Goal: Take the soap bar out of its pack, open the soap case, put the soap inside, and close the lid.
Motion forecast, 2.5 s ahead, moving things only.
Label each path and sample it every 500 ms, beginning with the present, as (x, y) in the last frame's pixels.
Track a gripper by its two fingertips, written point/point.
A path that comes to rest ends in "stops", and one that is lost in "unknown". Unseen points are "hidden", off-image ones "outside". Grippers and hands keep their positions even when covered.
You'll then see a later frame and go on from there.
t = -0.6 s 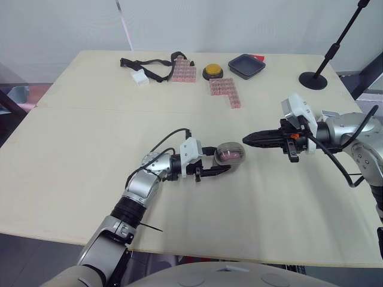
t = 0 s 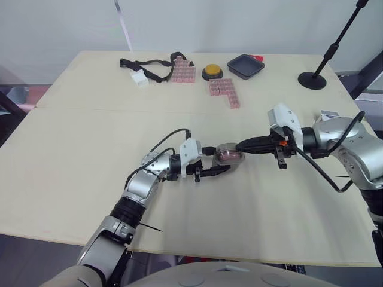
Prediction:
translucent gray soap case with pink soap: (229, 157) (227, 158) (222, 157) (216, 165) (215, 165) (212, 165)
left gripper: (231, 167)/(227, 151) (230, 167)/(226, 152) (224, 165)/(221, 153) (221, 165)/(218, 162) (222, 167)/(218, 163) (200, 164)/(193, 150)
right gripper: (236, 146)/(236, 148) (231, 146)/(232, 149) (253, 148)/(251, 164) (255, 155)/(252, 180) (255, 158)/(252, 186) (259, 153)/(254, 179)

